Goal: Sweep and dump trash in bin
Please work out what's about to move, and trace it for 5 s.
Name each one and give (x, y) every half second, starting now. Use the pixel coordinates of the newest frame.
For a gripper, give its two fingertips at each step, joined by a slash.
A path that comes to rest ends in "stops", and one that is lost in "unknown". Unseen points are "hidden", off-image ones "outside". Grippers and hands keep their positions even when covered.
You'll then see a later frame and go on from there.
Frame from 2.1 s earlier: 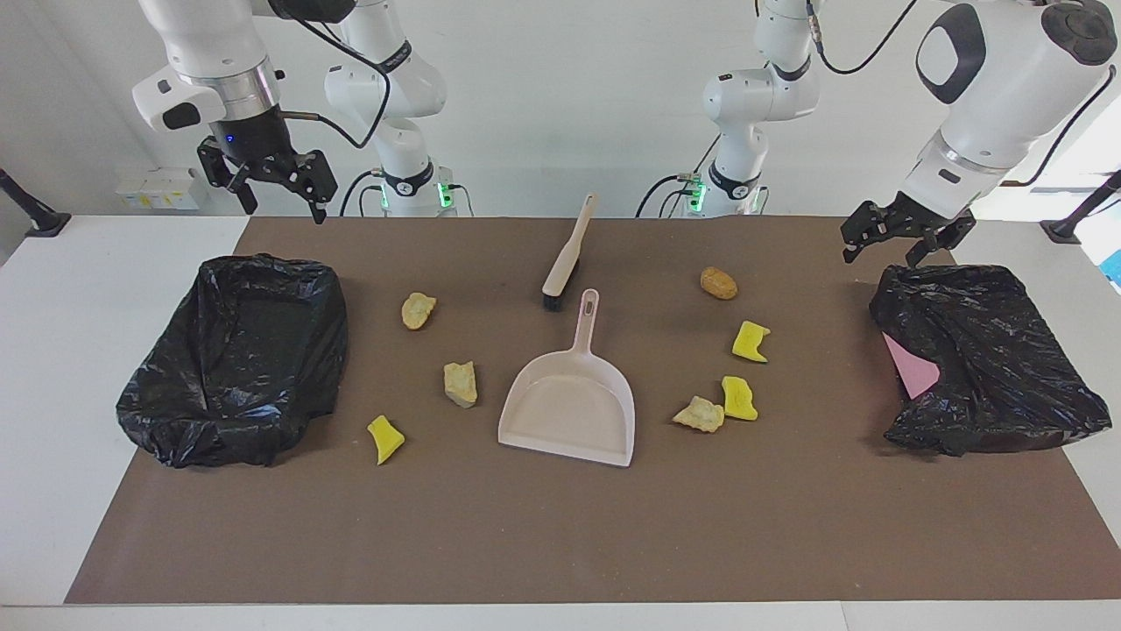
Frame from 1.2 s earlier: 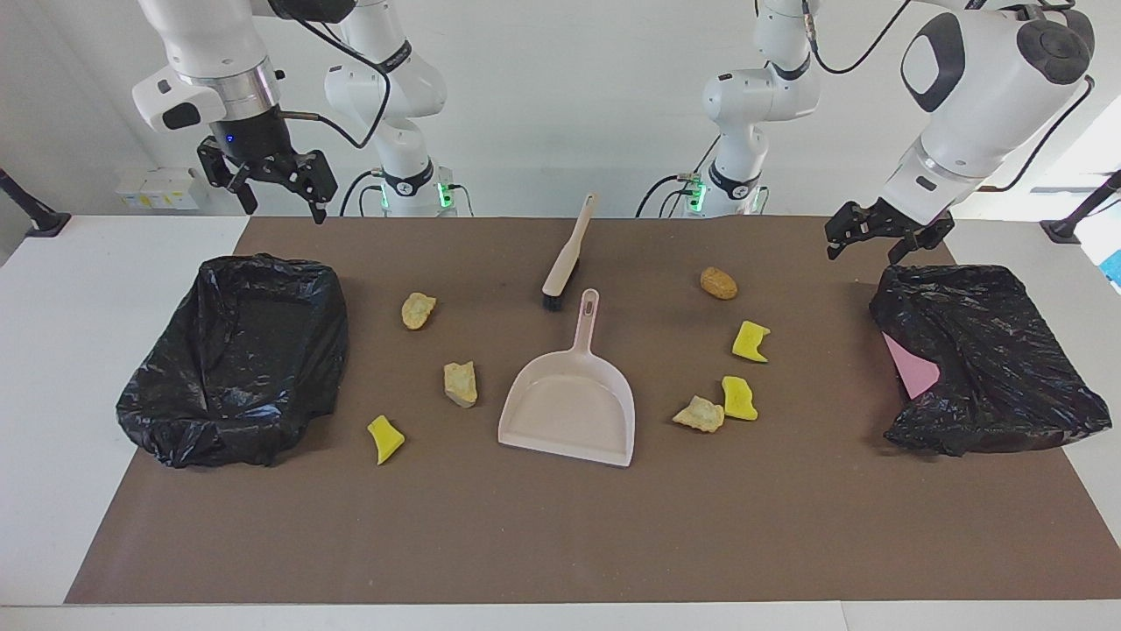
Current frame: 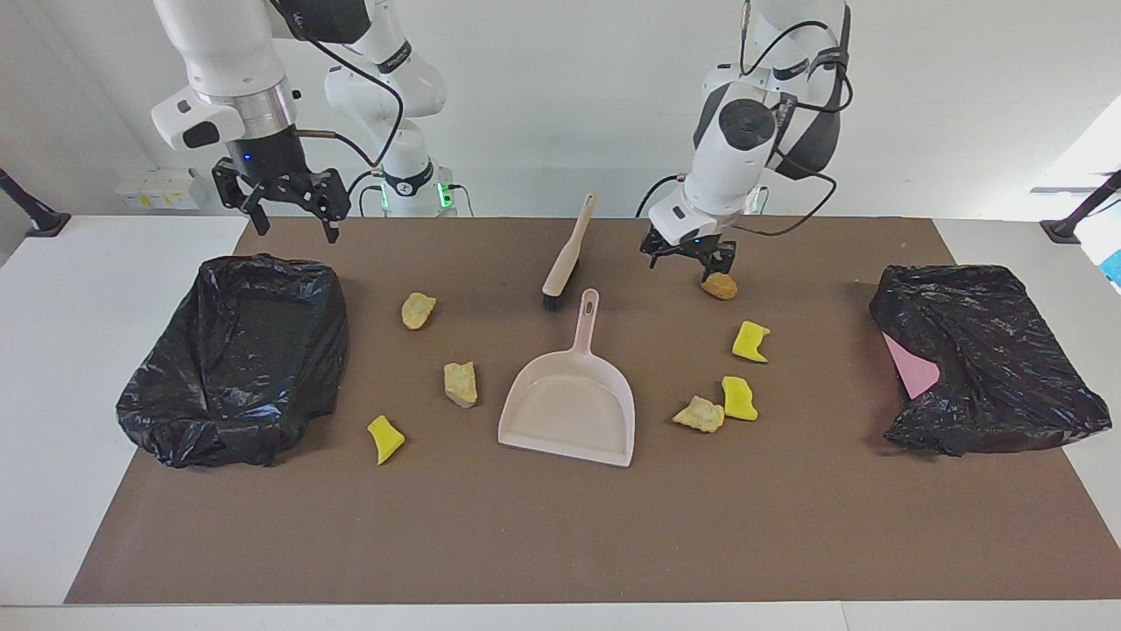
pink dustpan: (567, 396) (567, 396) (567, 396) (567, 396) (567, 397) (567, 399) (566, 405) (561, 409) (569, 387) (542, 374) (533, 365)
hand brush with black bristles: (566, 258) (566, 258) (566, 258) hidden hidden hidden (643, 259) (693, 257) (728, 251) (722, 267) (707, 306)
brown potato-like piece: (718, 282) (718, 282) (718, 282) (718, 282) (718, 282) (718, 282) (718, 282) (718, 282) (718, 282) (715, 287) (689, 327)
notched yellow sponge piece: (750, 342) (750, 342) (750, 342) (750, 342) (750, 342) (750, 342) (750, 342) (750, 342) (750, 342) (750, 342) (743, 381)
robot's left gripper: (634, 263)/(680, 276) (576, 235)/(616, 250) (556, 218)/(592, 233) (559, 221)/(595, 236) (574, 231)/(584, 235) (590, 225)/(600, 228) (635, 226)/(646, 228) (674, 222)/(685, 221) (697, 219)/(707, 214) (692, 239)/(701, 234) (676, 282)/(685, 277)
robot's right gripper: (286, 242)/(349, 248) (396, 281)/(453, 288) (500, 311)/(552, 319) (558, 333)/(605, 340) (562, 343)/(597, 348) (574, 349)/(594, 352) (570, 354)/(587, 356) (535, 359)/(553, 356) (523, 347)/(536, 336) (495, 362)/(499, 346) (488, 365)/(487, 349)

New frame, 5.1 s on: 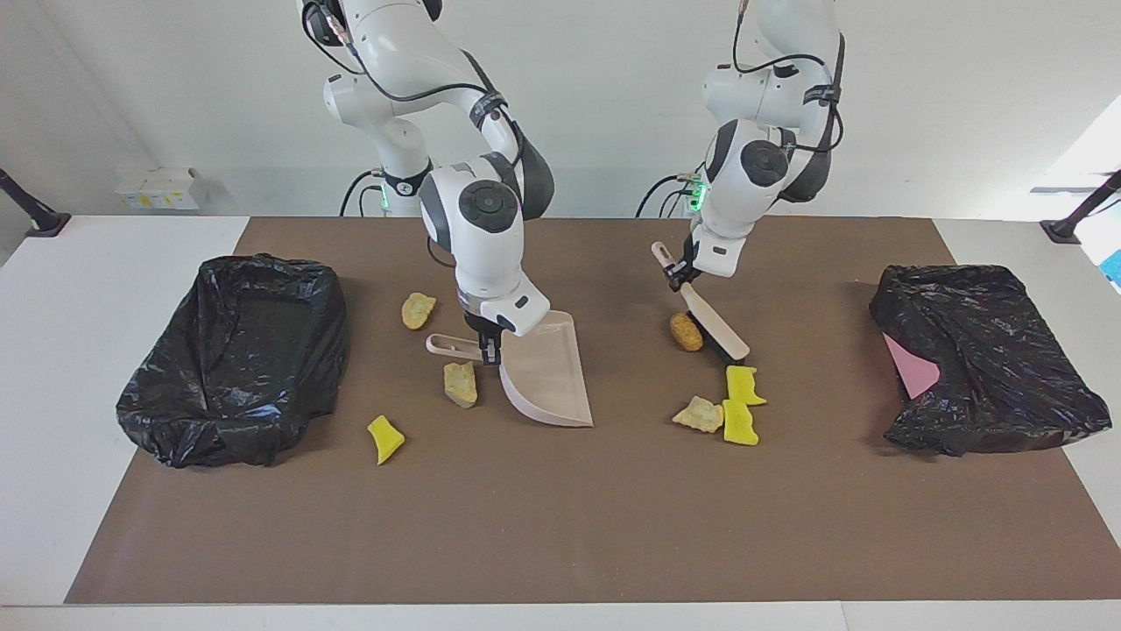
hand brush with black bristles: (706, 310) (710, 327) (744, 339) (795, 351) (834, 380) (823, 421) (773, 423) (723, 405) (657, 372) (597, 342) (633, 316)
brown potato-like piece: (687, 331) (675, 343) (674, 344) (674, 344) (674, 344) (674, 344) (674, 344) (674, 344) (662, 329) (641, 315) (641, 314)
notched yellow sponge piece: (743, 386) (751, 405) (779, 424) (791, 431) (786, 428) (773, 426) (741, 411) (712, 381) (675, 356) (602, 325) (607, 330)
yellow sponge piece: (739, 422) (746, 447) (754, 454) (758, 457) (758, 457) (749, 459) (719, 453) (681, 426) (617, 390) (550, 373) (550, 373)
flat beige scrap: (699, 414) (699, 414) (699, 414) (699, 414) (699, 414) (699, 414) (694, 408) (681, 394) (634, 359) (569, 332) (575, 333)
robot's left gripper: (673, 287)/(682, 282) (670, 300)/(680, 297) (727, 311)/(738, 309) (770, 307)/(783, 307) (809, 342)/(822, 341) (816, 388)/(829, 390) (760, 378)/(773, 382) (706, 350)/(718, 355) (633, 318)/(645, 322) (600, 297)/(612, 300) (626, 261)/(638, 259)

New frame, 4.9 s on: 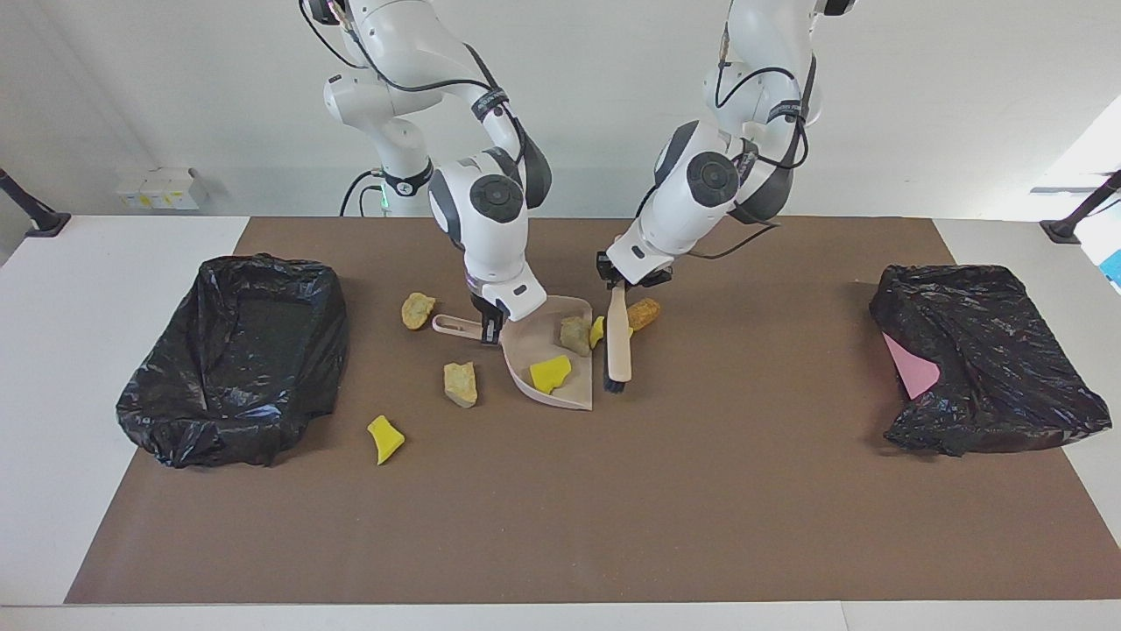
pink dustpan: (538, 349) (538, 348) (540, 345) (540, 345) (540, 345) (528, 344) (461, 334) (332, 310) (246, 307) (204, 303) (184, 303)
hand brush with black bristles: (618, 330) (669, 282) (653, 293) (623, 302) (597, 306) (628, 294) (609, 273) (589, 272) stops
brown potato-like piece: (641, 314) (640, 314) (631, 319) (603, 330) (563, 331) (554, 329) (495, 320) (372, 295) (287, 294) (250, 291) (235, 295)
notched yellow sponge piece: (606, 330) (609, 330) (604, 334) (580, 347) (540, 347) (530, 344) (466, 337) (338, 313) (246, 310) (207, 305) (192, 307)
yellow sponge piece: (550, 373) (551, 371) (553, 368) (545, 367) (531, 363) (521, 362) (453, 355) (321, 334) (227, 327) (183, 323) (164, 323)
flat beige scrap: (575, 333) (574, 332) (572, 329) (563, 326) (540, 321) (530, 320) (467, 310) (342, 286) (255, 280) (218, 275) (203, 276)
robot's left gripper: (622, 265)/(634, 264) (645, 250)/(655, 246) (619, 270)/(629, 267) (570, 267)/(581, 268) (583, 273)/(594, 275) (612, 257)/(623, 257) (588, 239)/(599, 238) (573, 247)/(589, 246) (591, 271)/(634, 267) (661, 290)/(705, 288) (700, 268)/(751, 268)
robot's right gripper: (491, 344)/(493, 329) (492, 345)/(493, 330) (493, 346)/(494, 331) (493, 346)/(494, 331) (493, 346)/(494, 331) (490, 346)/(490, 331) (418, 330)/(421, 314) (270, 306)/(275, 290) (179, 295)/(188, 280) (125, 281)/(135, 266) (118, 280)/(128, 265)

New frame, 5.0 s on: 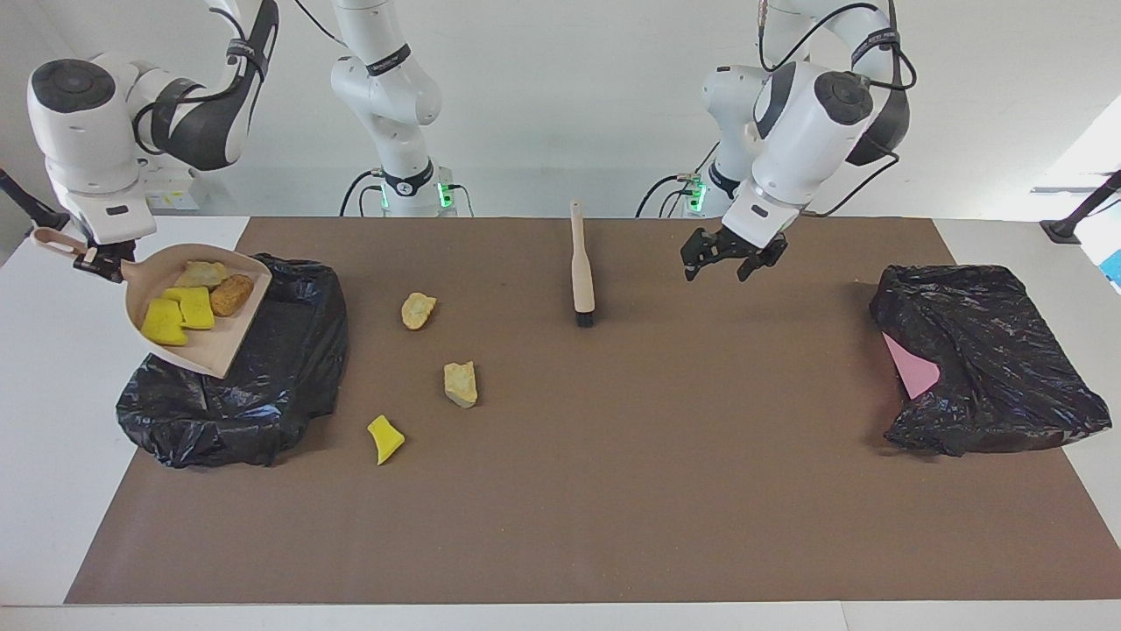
pink dustpan: (184, 303) (187, 297) (173, 278) (180, 275) (254, 314) (325, 338) (483, 383) (562, 400) (590, 407) (596, 414) (599, 419)
brown potato-like piece: (233, 294) (270, 310) (294, 319) (294, 319) hidden hidden (294, 319) stops
notched yellow sponge piece: (191, 307) (228, 316) (258, 323) (250, 326) hidden hidden (250, 326) stops
yellow sponge piece: (163, 323) (202, 334) (239, 348) (228, 354) stops
flat beige scrap: (201, 275) (241, 285) (269, 292) (261, 289) hidden hidden (261, 289) stops
robot's left gripper: (699, 268)/(750, 269) (779, 273)/(832, 275) (845, 265)/(902, 268) (852, 237)/(913, 242) stops
robot's right gripper: (118, 280)/(128, 265) (133, 269)/(143, 253) (107, 238)/(118, 222) (98, 230)/(109, 214) (179, 270)/(193, 256) (328, 306)/(346, 297) (464, 326)/(484, 322) (554, 341)/(573, 341) (579, 354)/(597, 353) (581, 361)/(599, 360) (581, 364)/(602, 363)

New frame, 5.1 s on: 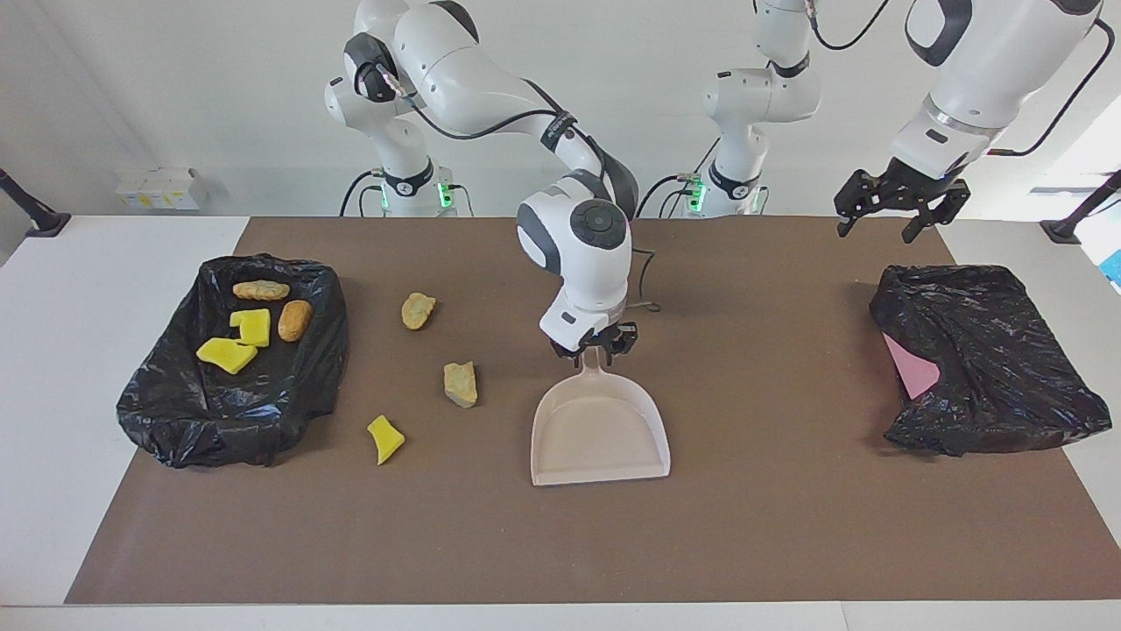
pink dustpan: (599, 421) (599, 421) (599, 421) (599, 421) (599, 421) (599, 421) (599, 421) (598, 420) (608, 416) (640, 404) (646, 389)
hand brush with black bristles: hidden hidden (582, 270) (582, 270) (582, 270) (582, 270) (567, 263) (512, 242) (455, 245) (404, 255) (418, 283)
robot's left gripper: (845, 232)/(905, 237) (846, 223)/(907, 228) (829, 221)/(890, 229) (759, 261)/(817, 270) (677, 300)/(731, 304) (595, 330)/(644, 333) (573, 341)/(621, 343) (584, 350)/(602, 351) (601, 353)/(617, 355) (666, 327)/(682, 334) (692, 326)/(706, 337)
robot's right gripper: (578, 364)/(606, 362) (574, 322)/(608, 322) (570, 241)/(601, 240) (564, 221)/(592, 219) (562, 230)/(589, 229) (573, 230)/(584, 229) (568, 217)/(579, 217) (507, 193)/(519, 195) (446, 205)/(458, 210) (430, 209)/(440, 215) (440, 242)/(451, 247)

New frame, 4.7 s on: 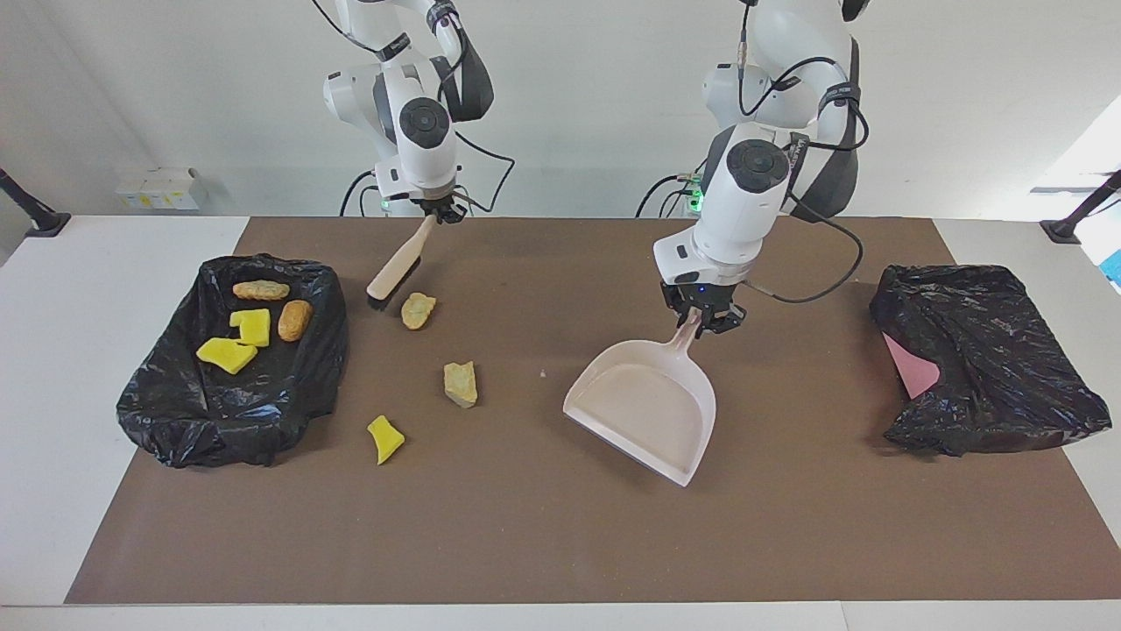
pink dustpan: (648, 398) (645, 384) (623, 367) (599, 352) (578, 347) stops
hand brush with black bristles: (405, 256) (425, 299) (428, 339) (454, 357) (529, 323) (492, 335) (394, 384) (358, 407) (389, 400) (466, 369) (520, 340)
rounded beige scrap: (417, 310) (436, 328) (450, 344) (483, 346) (553, 317) (561, 318) (562, 319) (562, 320) (561, 318) stops
angular beige chunk: (461, 382) (461, 382) (466, 387) (493, 381) (561, 354) (560, 353) (558, 353) (561, 355) (563, 354) (564, 349) (578, 344)
yellow sponge wedge: (385, 438) (385, 438) (385, 438) (385, 438) (385, 438) (385, 438) (385, 438) (385, 438) (422, 419) (496, 381) (550, 351)
robot's left gripper: (684, 326)/(699, 335) (695, 324)/(707, 335) (674, 312)/(683, 325) (635, 312)/(641, 325) (629, 313)/(635, 326) (632, 318)/(637, 331) (632, 318)/(638, 331) (632, 318)/(638, 330) (631, 309)/(638, 321) stops
robot's right gripper: (432, 217)/(442, 223) (448, 259)/(459, 264) (435, 312)/(448, 314) (460, 317)/(472, 317) (525, 271)/(538, 271) (470, 287)/(483, 287) (367, 332)/(382, 332) (339, 355)/(353, 355) (395, 351)/(409, 349) (475, 307)/(487, 305) (505, 279)/(516, 278)

